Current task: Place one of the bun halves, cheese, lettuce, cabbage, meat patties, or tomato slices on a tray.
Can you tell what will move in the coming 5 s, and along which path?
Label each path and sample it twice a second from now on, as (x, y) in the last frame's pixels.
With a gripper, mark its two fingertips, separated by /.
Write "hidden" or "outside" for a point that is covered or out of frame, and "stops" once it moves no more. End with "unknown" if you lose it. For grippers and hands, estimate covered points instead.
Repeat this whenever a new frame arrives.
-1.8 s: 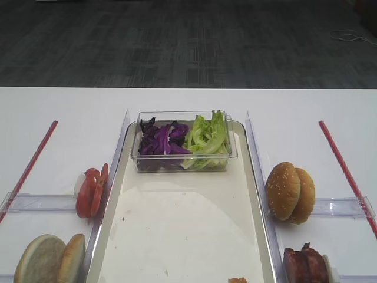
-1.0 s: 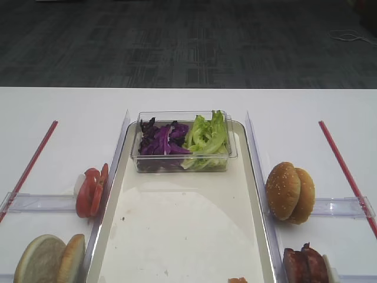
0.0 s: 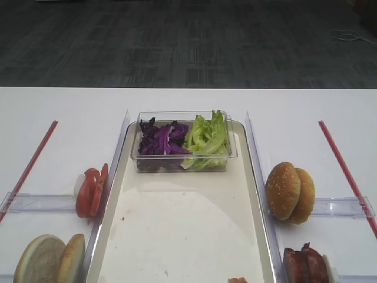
robot's left gripper: outside outside outside outside outside outside outside outside outside/(1, 264) (18, 247)/(51, 249) (54, 249)/(84, 252)

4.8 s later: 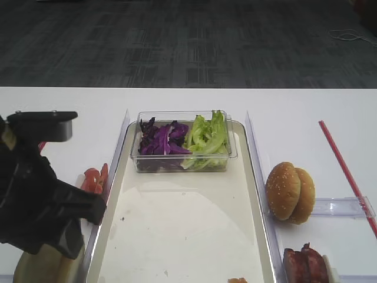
plain bottom bun half: (71, 265) (71, 265) (71, 265) (68, 266) (64, 267) (65, 261) (75, 247) (87, 229) (108, 217) (140, 212) (168, 209)
robot's left gripper: (42, 244)/(73, 246) (57, 249)/(87, 252) (66, 251)/(90, 253) (61, 254)/(80, 256) (61, 255)/(72, 256) (63, 247)/(75, 248) (68, 233)/(80, 234) (85, 204)/(97, 204) (103, 204)/(114, 204) (132, 201)/(141, 198) (151, 192)/(158, 187)

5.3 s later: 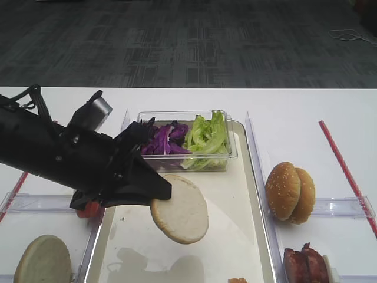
plain bottom bun half: (179, 209) (181, 217) (187, 218) (187, 225) (186, 231) (184, 235) (183, 238) (196, 242) stops
robot's left gripper: (162, 199)/(169, 193) (165, 208)/(171, 202) (170, 211)/(176, 205) (173, 215)/(178, 209) (172, 224)/(177, 218) (170, 228)/(175, 223) (166, 233)/(176, 224) (163, 236)/(180, 221) (162, 236)/(180, 221) (160, 232)/(178, 218) (139, 249)/(161, 238)

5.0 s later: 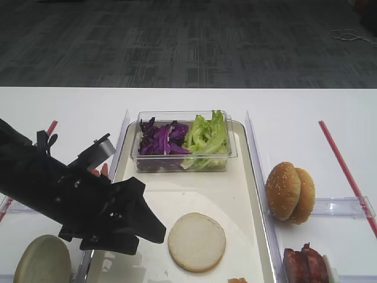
robot's left gripper: (139, 249)/(161, 238) (134, 226)/(157, 217) (124, 213)/(148, 206) (102, 210)/(128, 206) (82, 184)/(110, 182) (57, 170)/(86, 171) (40, 165)/(69, 169) (23, 160)/(52, 164) outside/(13, 156) outside outside

